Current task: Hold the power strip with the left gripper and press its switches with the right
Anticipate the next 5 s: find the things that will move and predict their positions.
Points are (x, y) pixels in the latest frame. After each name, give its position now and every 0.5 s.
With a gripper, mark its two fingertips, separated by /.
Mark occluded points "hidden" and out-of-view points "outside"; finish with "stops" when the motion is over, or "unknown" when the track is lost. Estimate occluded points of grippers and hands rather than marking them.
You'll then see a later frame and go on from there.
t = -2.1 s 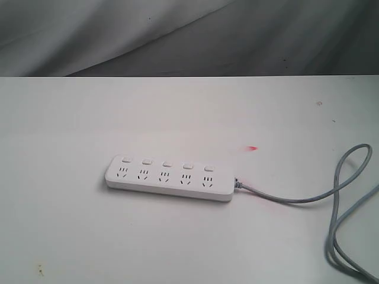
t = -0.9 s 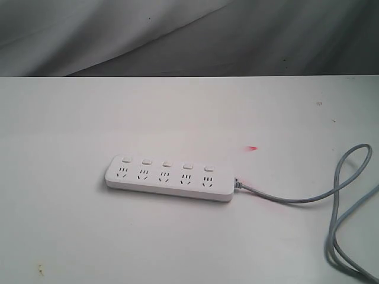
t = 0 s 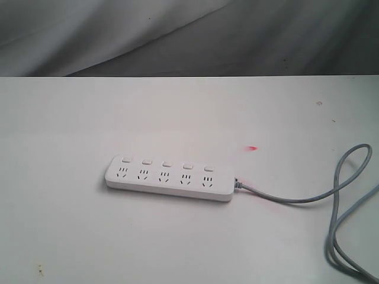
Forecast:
robot's left gripper: outside (66, 94)/(66, 94) (87, 132)/(88, 136) (100, 125)/(106, 165) (99, 130)/(104, 173) (103, 154)/(103, 195) (111, 144)/(111, 184) (122, 155)/(117, 194) (118, 167)/(111, 205) (118, 166)/(114, 198) (118, 166)/(114, 197)

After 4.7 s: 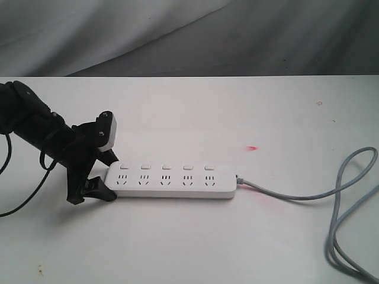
robot's right gripper: outside outside outside outside outside outside (257, 106)/(257, 106) (173, 128)/(173, 128) (152, 147)/(152, 147) (144, 148)/(151, 131) (134, 149)/(146, 131)

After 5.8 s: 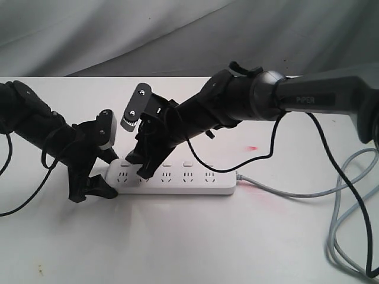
robot's right gripper: (128, 160)/(137, 140) (120, 158)/(130, 138) (115, 157)/(125, 138) (119, 161)/(128, 141) (120, 160)/(129, 141) (121, 161)/(129, 141) (122, 163)/(130, 143) (124, 166)/(132, 145) (119, 154)/(126, 132) (137, 155)/(143, 135) (140, 160)/(146, 140)

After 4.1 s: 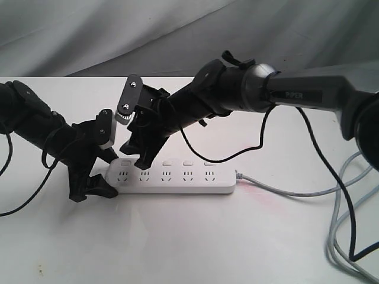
robot's right gripper: (123, 151)/(130, 130) (137, 155)/(143, 135) (140, 160)/(147, 140) (142, 157)/(148, 137) (144, 162)/(150, 142) (144, 163)/(150, 143) (139, 166)/(147, 147) (143, 169)/(151, 150) (148, 162)/(156, 143) (153, 144)/(160, 124) (158, 151)/(164, 131)

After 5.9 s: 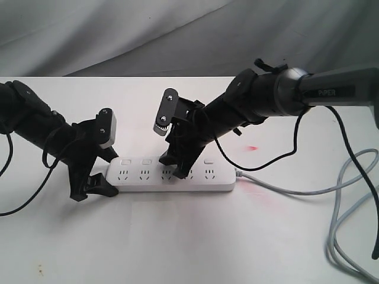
robot's right gripper: (163, 161)/(169, 141) (161, 151)/(168, 132) (162, 158)/(169, 139) (162, 159)/(169, 140) (165, 163)/(172, 144) (165, 163)/(172, 144) (181, 141)/(188, 122) (184, 156)/(191, 137) (184, 156)/(193, 137) (185, 156)/(193, 138) (185, 160)/(192, 141)

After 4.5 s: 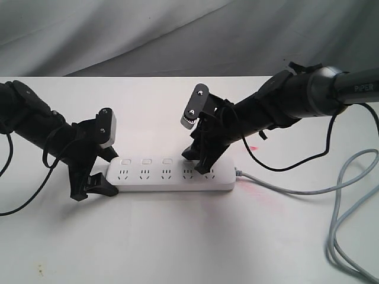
robot's right gripper: (185, 156)/(193, 138) (185, 159)/(192, 140) (184, 163)/(191, 145) (182, 164)/(190, 147) (183, 165)/(190, 147) (184, 167)/(192, 149) (189, 160)/(197, 141) (200, 148)/(207, 128) (202, 155)/(208, 135) (202, 161)/(209, 141) (209, 158)/(216, 139)

